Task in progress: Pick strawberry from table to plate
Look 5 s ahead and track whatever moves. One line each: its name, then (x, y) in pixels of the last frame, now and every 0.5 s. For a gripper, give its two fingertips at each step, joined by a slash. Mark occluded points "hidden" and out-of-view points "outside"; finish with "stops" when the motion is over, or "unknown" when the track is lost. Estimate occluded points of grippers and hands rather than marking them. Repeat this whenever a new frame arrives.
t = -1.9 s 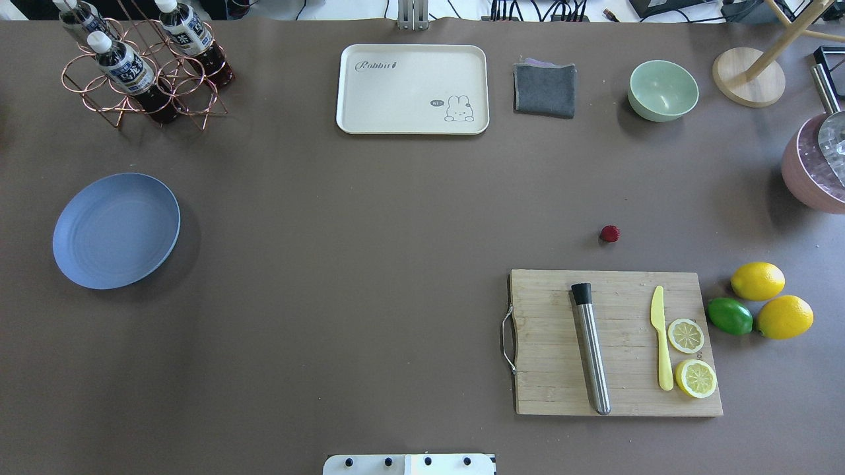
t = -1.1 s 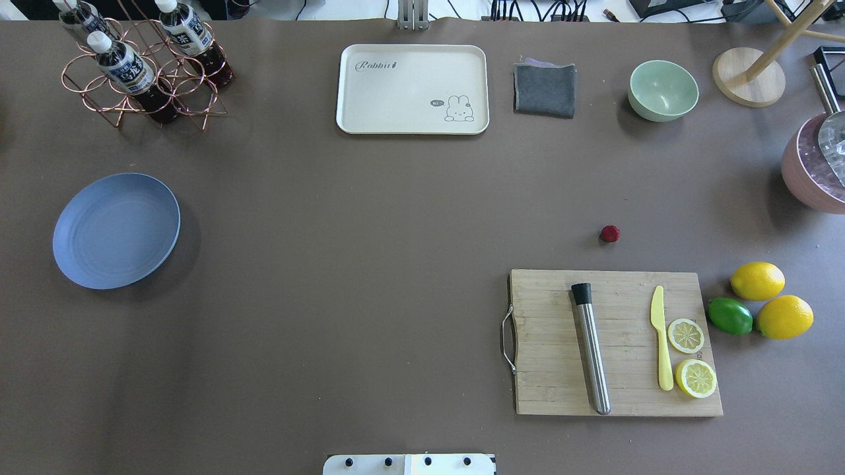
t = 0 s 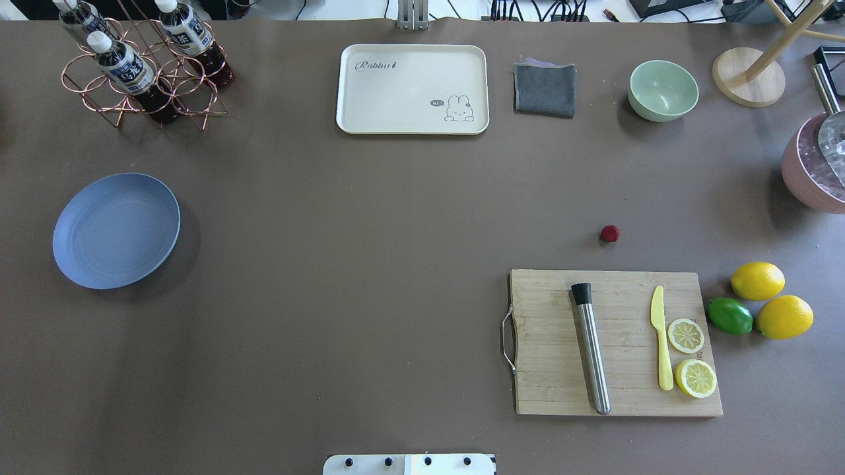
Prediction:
blue plate: (116, 231) (116, 231) (116, 231) (116, 231) (116, 231) (116, 231) (116, 231) (118, 233) (139, 232) (199, 210) (266, 209)
robot's left gripper: outside outside outside outside outside outside/(37, 202) (29, 221)/(65, 225) (55, 229)/(73, 230) (76, 232)/(78, 232) (131, 210)/(133, 209) (221, 212)/(223, 211)
robot's right gripper: outside outside outside (785, 180)/(834, 185) (741, 188)/(788, 191) (812, 192)/outside outside (834, 190)/outside (774, 183)/(821, 175) (673, 186)/(721, 182) (615, 193)/(661, 189)

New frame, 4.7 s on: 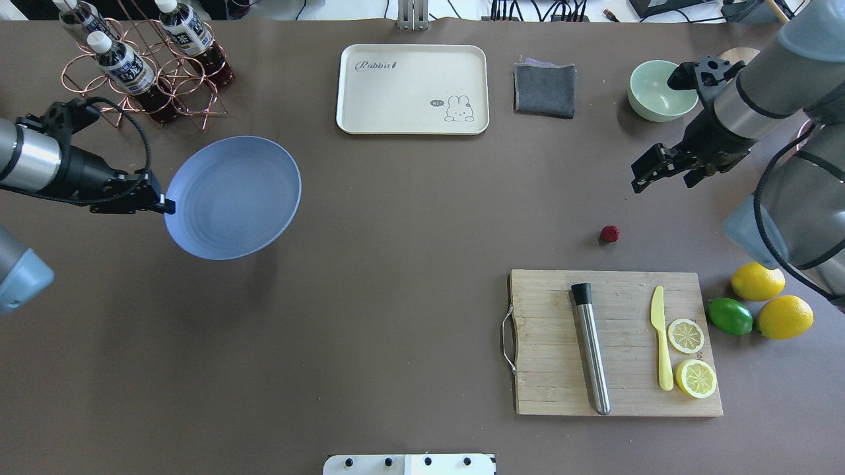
blue plate: (232, 198) (295, 218) (357, 239) (391, 255) (395, 266) (396, 273) stops
red strawberry: (609, 234) (609, 234) (609, 234) (609, 234) (604, 233) (577, 226) (532, 227) (479, 246) (426, 265) (406, 273) (403, 274)
robot's left gripper: (168, 209)/(169, 208) (249, 218)/(250, 217) (307, 244)/(309, 243) (325, 265)/(327, 265) (333, 277)/(335, 276) (334, 285)/(336, 284) (314, 275)/(348, 265) (246, 220)/(297, 213) (215, 203)/(266, 199) stops
robot's right gripper: (642, 191)/(691, 186) (604, 201)/(649, 197) (594, 219)/(638, 214) (589, 232)/(631, 227) (592, 233)/(611, 231) (577, 225)/(593, 224) (517, 218)/(534, 218) (442, 242)/(460, 244) (402, 263)/(419, 264) (391, 267)/(408, 269) (388, 267)/(407, 268)

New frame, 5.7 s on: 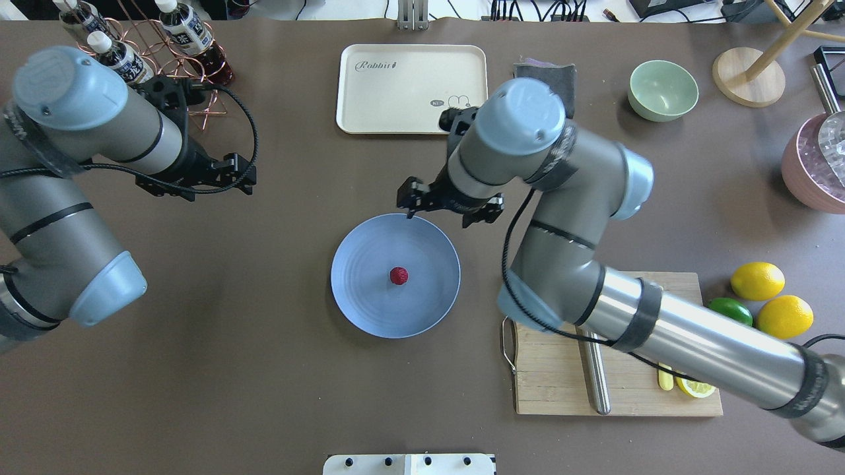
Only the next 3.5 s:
robot's left gripper: (188, 190)/(241, 185) (87, 159)/(144, 161) outside/(24, 150) outside outside outside outside outside
robot's right gripper: (429, 203)/(480, 212) (607, 159)/(657, 161) (811, 161)/outside outside outside stops

